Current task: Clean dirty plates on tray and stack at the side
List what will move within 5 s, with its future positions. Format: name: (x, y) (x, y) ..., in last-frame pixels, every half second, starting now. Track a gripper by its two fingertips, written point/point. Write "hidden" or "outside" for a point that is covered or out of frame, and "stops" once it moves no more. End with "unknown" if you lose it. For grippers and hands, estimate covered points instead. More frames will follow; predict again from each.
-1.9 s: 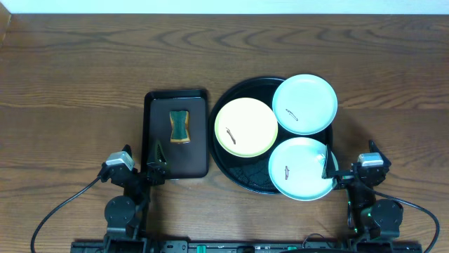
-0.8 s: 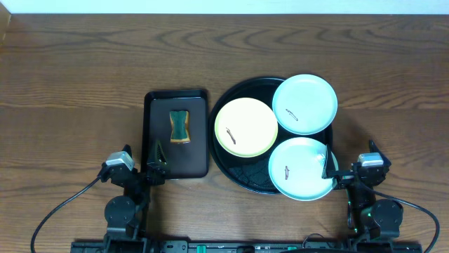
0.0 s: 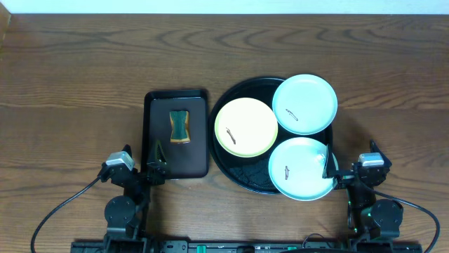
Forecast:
robot's left gripper: (129, 148)/(156, 141) (142, 147)/(167, 144) (133, 149)/(163, 144) (137, 138)/(164, 131) (149, 132)/(170, 127) (148, 132)/(170, 127) (148, 132)/(169, 127) (148, 132)/(169, 127) (149, 132)/(170, 127) (151, 136)/(171, 132) (157, 123)/(175, 118)
robot's right gripper: (329, 145)/(369, 142) (320, 149)/(356, 143) (344, 133)/(389, 131) (320, 113)/(337, 116) (281, 121)/(289, 121) (274, 125)/(277, 124) (274, 126)/(275, 126) stops

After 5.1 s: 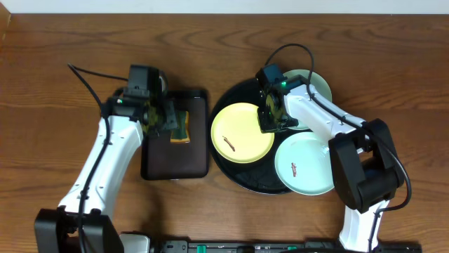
green and yellow sponge: (180, 126) (180, 126) (180, 126) (180, 126) (180, 125) (180, 126) (180, 126) (180, 125) (177, 123) (173, 119) (168, 113)
robot's left gripper: (157, 125)/(175, 120) (167, 124)/(184, 121) (169, 128)/(185, 125) (176, 129)/(180, 128) (178, 122)/(180, 121) (170, 119)/(188, 115) (168, 123)/(187, 119) (169, 124)/(185, 121) (172, 127)/(183, 124) (172, 126)/(173, 126) (164, 117)/(165, 116)

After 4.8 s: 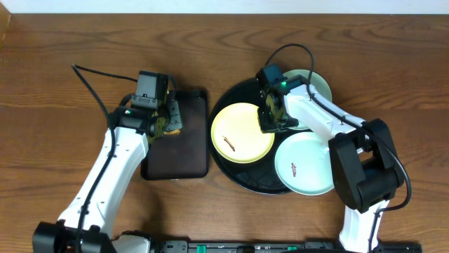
green and yellow sponge: (170, 117) (163, 107) (156, 97) (152, 92) (152, 96) hidden hidden (175, 126) (173, 124) hidden hidden
robot's left gripper: (165, 117)/(167, 117) (161, 121)/(162, 121) (152, 95)/(154, 95) (145, 95)/(146, 95) (144, 98)/(146, 97) (152, 114)/(154, 114) (166, 119)/(167, 119) (171, 124)/(173, 124) (165, 122)/(167, 122) (190, 112)/(192, 112) (222, 122)/(223, 122)

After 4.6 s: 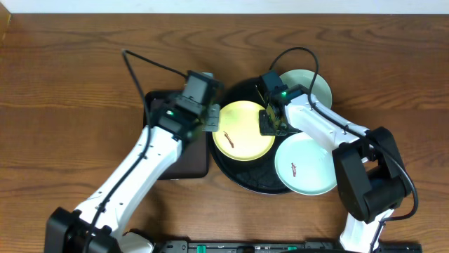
green and yellow sponge: hidden hidden hidden (228, 131) (230, 123) (232, 115) (229, 110) (209, 118) (188, 127) (175, 132) (175, 132)
yellow plate: (243, 131) (243, 131) (243, 131) (243, 131) (243, 131) (243, 131) (243, 131) (243, 131) (243, 131) (250, 125) (268, 111)
robot's left gripper: (203, 112)/(204, 112) (223, 123)/(224, 123) (222, 123)/(223, 123) (223, 129)/(224, 129) (227, 134)/(228, 134) (242, 141)/(244, 141) (222, 95)/(223, 94) (174, 124)/(176, 123) (173, 130)/(174, 130) stops
robot's right gripper: (274, 129)/(274, 129) (274, 129)/(274, 129) (274, 129)/(274, 129) (274, 129)/(274, 129) (274, 129)/(274, 129) (274, 129)/(274, 129) (274, 129)/(274, 129) (274, 129)/(274, 129) (273, 129)/(273, 129) (277, 125)/(277, 125) (298, 102)/(298, 102)

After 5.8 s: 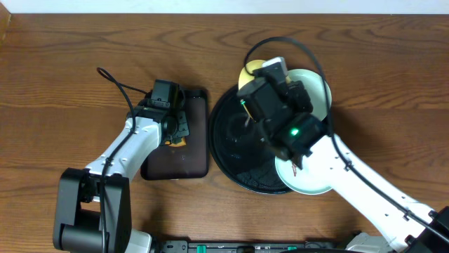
yellow plate: (266, 92) (263, 83) (266, 83) (266, 91) (268, 88) (267, 92) (315, 88) (401, 88) (401, 109) (377, 111) (377, 110)
robot's right gripper: (292, 84)/(292, 84) (283, 84)/(283, 84) (282, 84)/(282, 84) (281, 87)/(281, 87) (284, 87)/(284, 87) (285, 84)/(285, 84) (331, 75)/(331, 75) outside (429, 127)/(429, 127) (401, 119)/(410, 127) (357, 136)/(370, 141)

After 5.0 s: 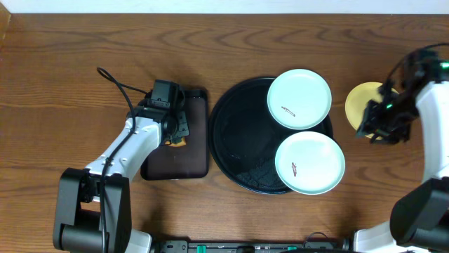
mint green plate: (309, 163) (309, 163) (301, 160) (291, 157) (279, 155) (274, 154) (274, 154) (271, 152) (266, 149) (259, 141) (255, 135)
robot's right gripper: (357, 136)/(370, 141) (336, 166)/(349, 170) (337, 178)/(337, 178) (324, 162)/(324, 162) (304, 145)/(304, 145) (296, 141)/(306, 142) (294, 134)/(302, 132) (294, 137)/(300, 136) (294, 140)/(294, 140) (283, 143)/(283, 143) (285, 133)/(290, 134)

